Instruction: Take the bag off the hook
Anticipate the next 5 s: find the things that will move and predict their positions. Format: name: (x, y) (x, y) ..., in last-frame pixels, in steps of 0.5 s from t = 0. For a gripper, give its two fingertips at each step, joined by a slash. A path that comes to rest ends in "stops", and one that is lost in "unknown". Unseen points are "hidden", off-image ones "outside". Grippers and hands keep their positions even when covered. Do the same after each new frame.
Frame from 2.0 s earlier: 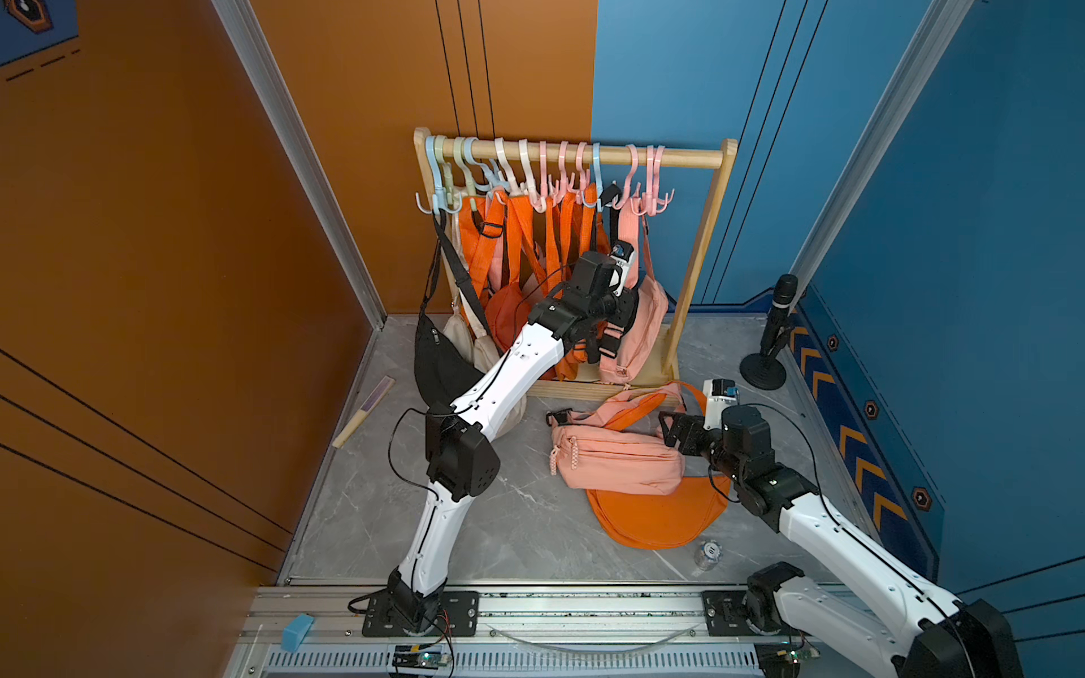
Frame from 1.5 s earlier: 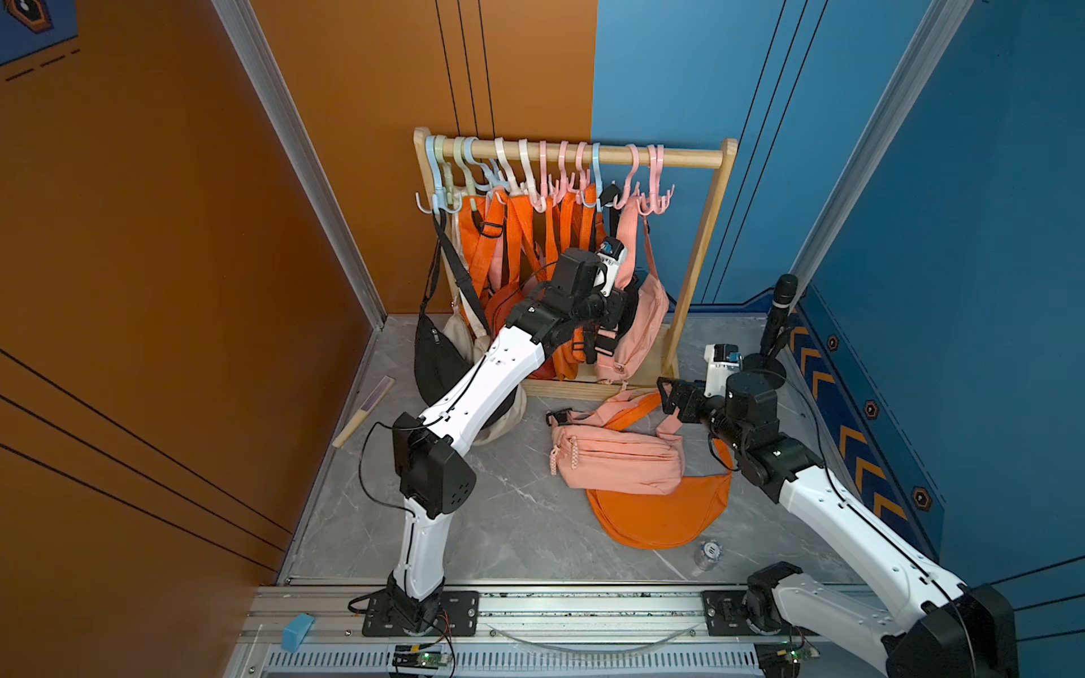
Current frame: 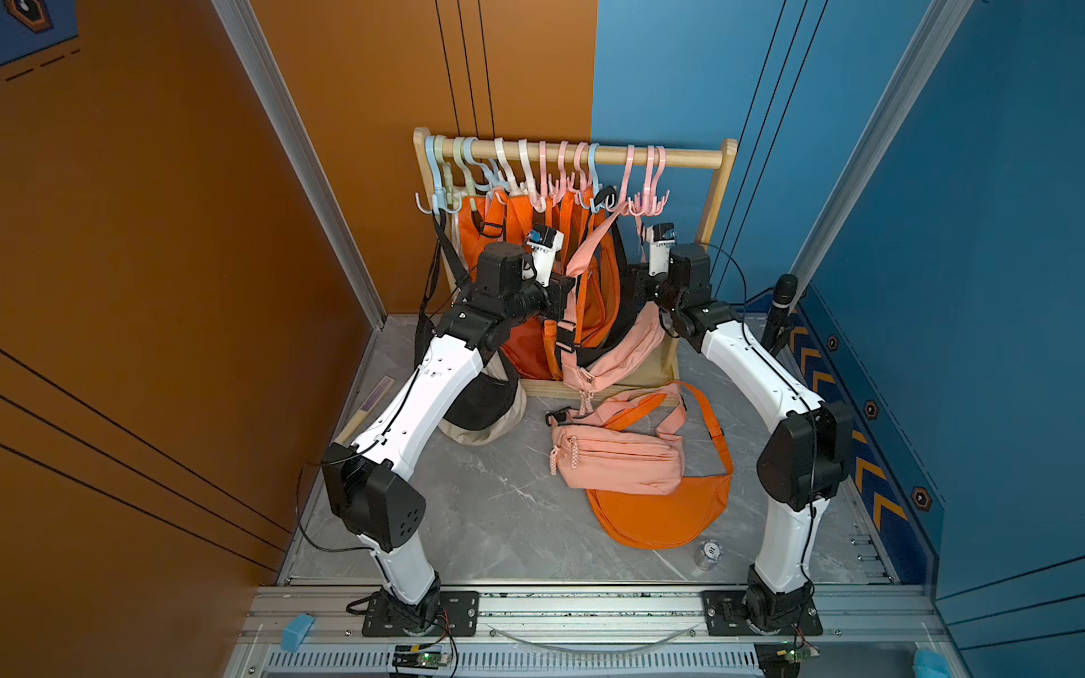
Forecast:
pink waist bag: (612, 327) (613, 326) (614, 316) (615, 304) (615, 292) (618, 288) (619, 317) (619, 353) (604, 427) (573, 488) (586, 486)
robot's left gripper: (572, 281)/(573, 281) (581, 278)/(582, 279) (595, 260)/(595, 260) (603, 235)/(604, 235) (601, 228)/(602, 228) (597, 220)/(598, 220) (587, 229)/(588, 230) (579, 296)/(580, 296) (536, 371)/(537, 372) (503, 430)/(504, 430) (530, 428)/(531, 428)
robot's right gripper: (628, 268)/(638, 267) (637, 267)/(638, 267) (635, 258)/(637, 258) (635, 246)/(636, 246) (635, 237)/(637, 237) (642, 240)/(643, 240) (651, 258)/(652, 257) (656, 302)/(658, 301) (647, 392)/(648, 390) (622, 467)/(623, 466) (635, 459)/(637, 458)

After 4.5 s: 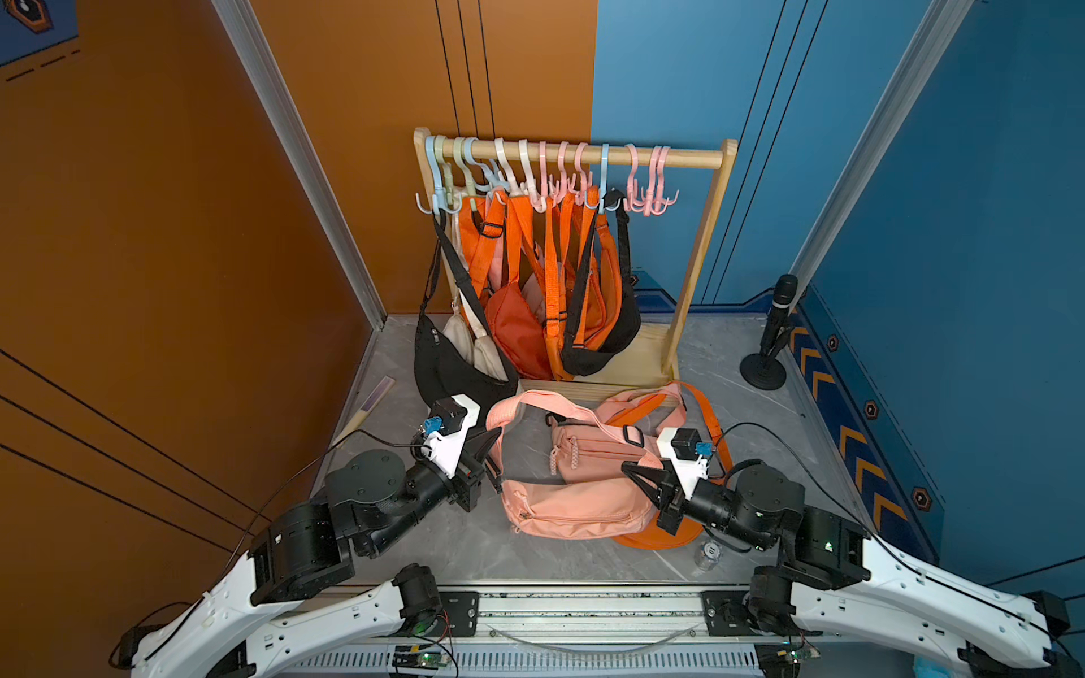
pink waist bag: (573, 488) (586, 486) (593, 483) (595, 478) stops
robot's left gripper: (503, 430)/(504, 430) (530, 428)/(531, 428) (558, 395)/(559, 395) (582, 386)/(583, 386) (586, 394)/(602, 400) (571, 398)/(598, 408) (553, 348)/(583, 356) (561, 302)/(584, 306) (568, 290)/(590, 294) (583, 292)/(583, 292) (576, 291)/(577, 291)
robot's right gripper: (622, 467)/(623, 466) (635, 459)/(637, 458) (664, 435)/(666, 435) (658, 438)/(659, 438) (654, 440)/(671, 442) (656, 435)/(692, 439) (658, 427)/(695, 428) (645, 434)/(681, 432) (636, 425)/(671, 421) (631, 420)/(666, 417) (621, 376)/(655, 375)

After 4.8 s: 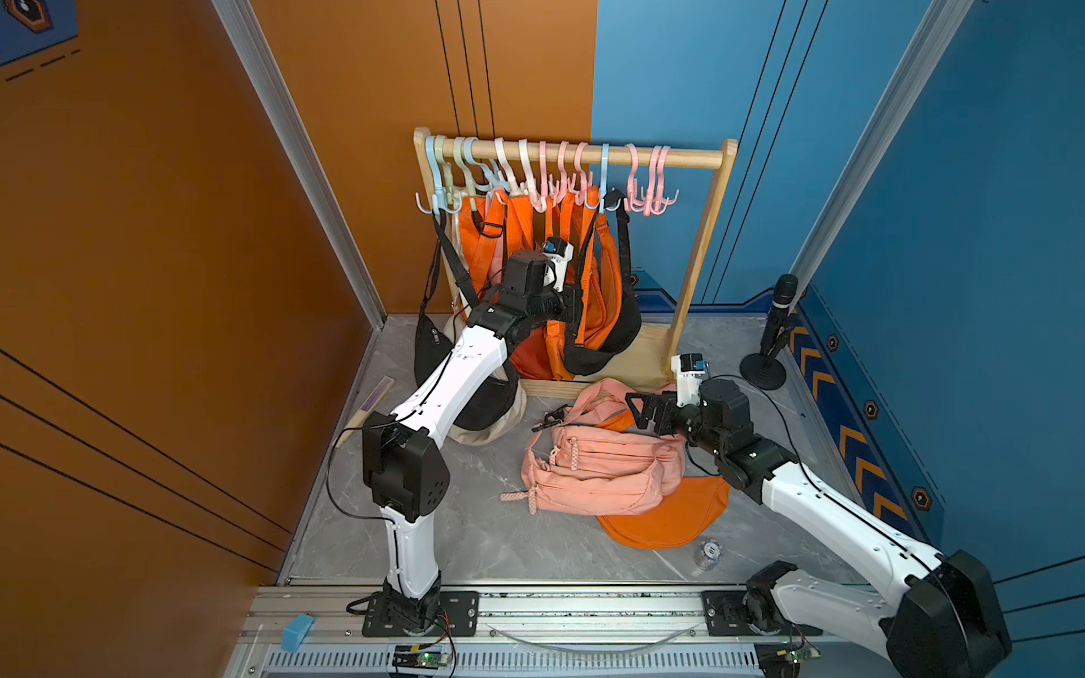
black crescent bag: (605, 315) (597, 322) (588, 328) (584, 328) (581, 327) (581, 320) (581, 311) (579, 302) (580, 282) (581, 287) (576, 317)
robot's left gripper: (581, 293)/(581, 293) (570, 296)/(571, 296) (547, 293)/(548, 293) (540, 291)/(540, 291) (540, 293)/(540, 293) (544, 264)/(545, 264) (540, 232)/(541, 232) (537, 208)/(537, 208) (532, 194)/(532, 194) (507, 170)/(508, 170) (487, 174)/(488, 174)
robot's right gripper: (627, 397)/(661, 395) (618, 338)/(652, 337) (606, 273)/(637, 270) (606, 257)/(622, 255) (615, 253)/(616, 253) (613, 248)/(614, 248) (614, 241)/(615, 241) (623, 230)/(624, 229) (639, 191)/(640, 191) (650, 169)/(651, 168) (659, 202)/(660, 202)

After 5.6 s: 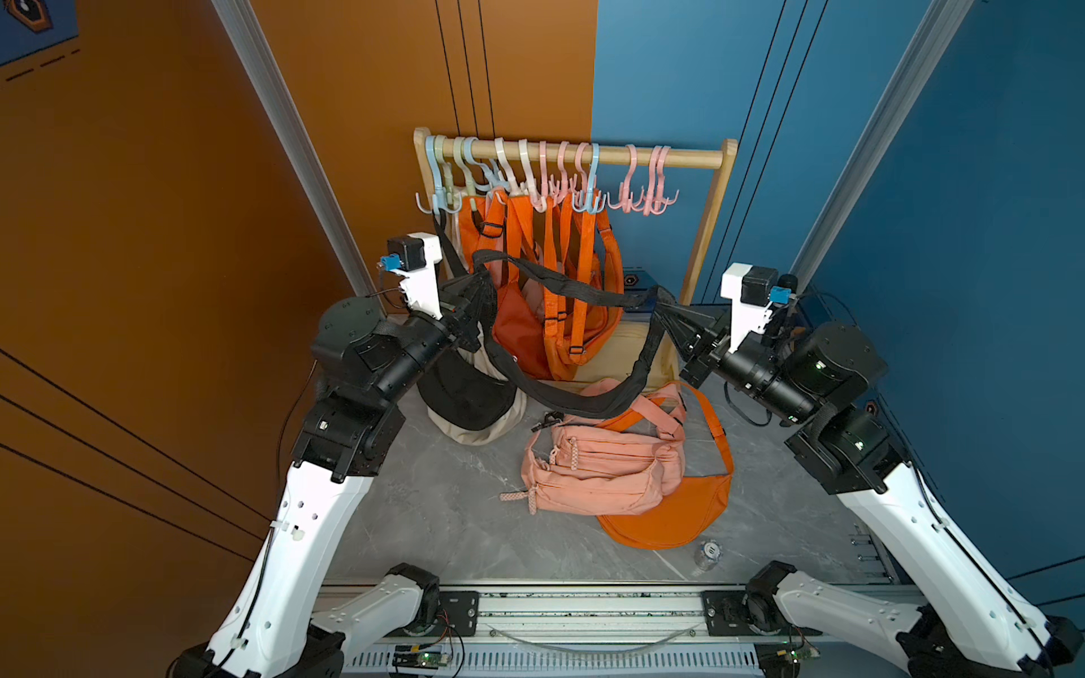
black crescent bag: (571, 353) (571, 441) (567, 482) (572, 490) (580, 490) stops
robot's left gripper: (489, 275)/(490, 275) (467, 367)/(468, 368) (482, 425)/(483, 425) (530, 407)/(531, 408) (562, 393)/(562, 394) (569, 392)/(589, 396) (563, 382)/(590, 388) (573, 317)/(598, 321) (572, 282)/(594, 284) (590, 282)/(591, 282) (572, 272)/(573, 272)
robot's right gripper: (655, 307)/(656, 306) (676, 399)/(677, 397) (645, 443)/(646, 442) (655, 409)/(656, 408) (665, 417)/(666, 417) (673, 422)/(694, 426) (672, 416)/(711, 423) (667, 415)/(705, 419) (647, 393)/(682, 394) (646, 393)/(680, 394) (631, 355)/(667, 352)

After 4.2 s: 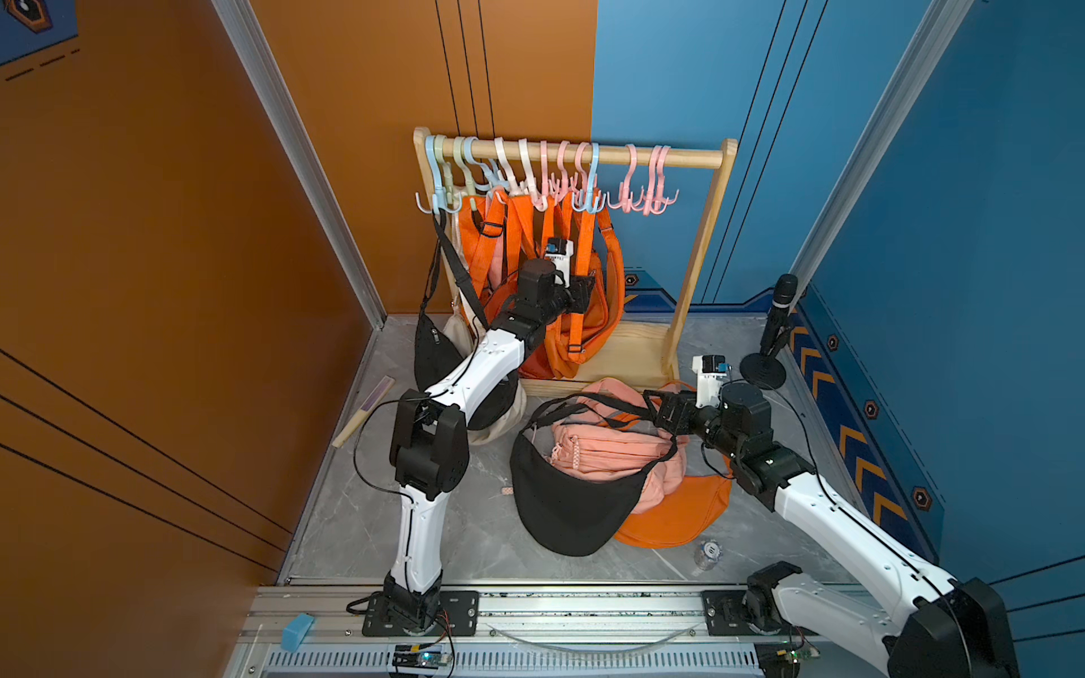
orange crescent bag: (587, 307) (584, 309) (580, 313) (571, 317) (564, 319) (562, 319) (561, 319) (563, 319) (565, 317) (567, 314) (569, 307)
robot's left gripper: (579, 278)/(595, 280) (586, 287)/(587, 287) (556, 266)/(556, 266) (534, 257)/(535, 257) (524, 254)/(524, 254) (524, 256)/(524, 256) (526, 259)/(526, 259) (528, 262)/(529, 262) (530, 265)/(530, 265) (537, 258)/(538, 258) (543, 218)/(544, 218)
robot's right gripper: (644, 394)/(679, 394) (642, 387)/(677, 386) (619, 330)/(656, 325) (597, 271)/(632, 261) (592, 239)/(627, 231) (580, 236)/(612, 228) (569, 234)/(592, 226) (575, 228)/(590, 223) (585, 219)/(589, 218) (590, 218)/(591, 218) (596, 210)/(597, 209)

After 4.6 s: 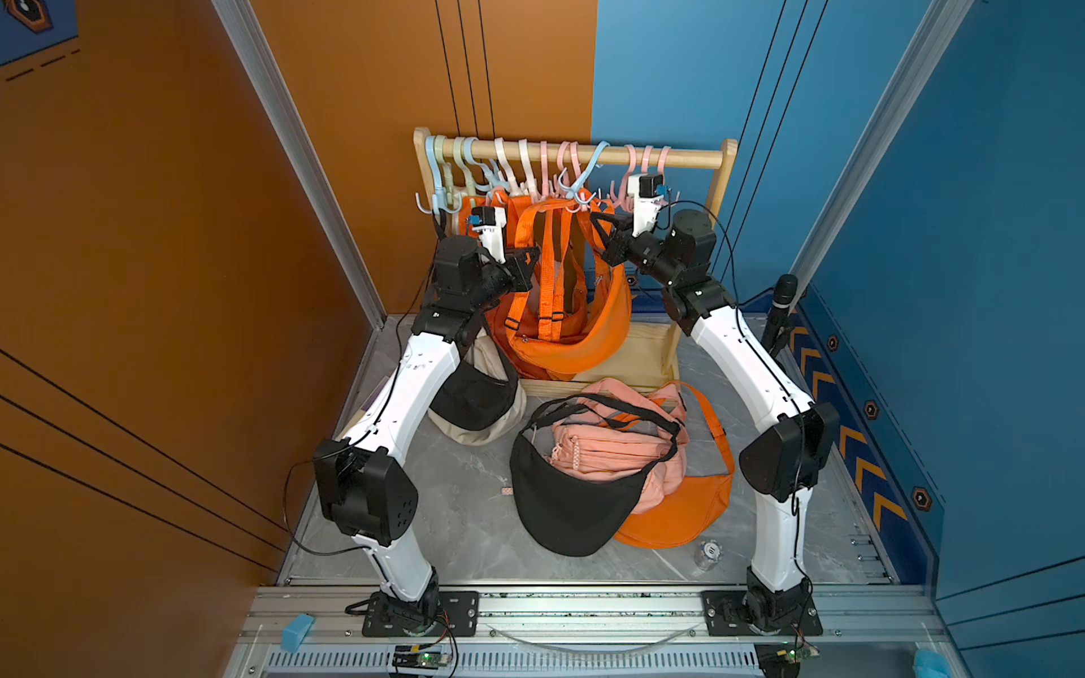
orange crescent bag: (568, 314) (570, 306) (571, 298) (573, 290) (576, 285) (588, 295) (588, 281) (588, 275) (587, 296) (592, 315) (597, 298)
robot's left gripper: (539, 250)/(540, 250) (543, 210)/(544, 210) (541, 197)/(541, 197) (540, 196)/(541, 196) (549, 205)/(549, 205) (563, 231)/(564, 231) (567, 189)/(568, 189) (550, 180)/(551, 180) (555, 213)/(556, 213) (574, 267)/(575, 267) (565, 219)/(565, 219)
robot's right gripper: (592, 215)/(593, 215) (600, 203)/(601, 202) (609, 192)/(610, 192) (609, 192)/(610, 192) (615, 180)/(616, 180) (612, 198)/(613, 197) (622, 185)/(623, 185) (632, 172)/(633, 172) (626, 199)/(627, 199) (620, 234)/(621, 234) (631, 190)/(632, 190)

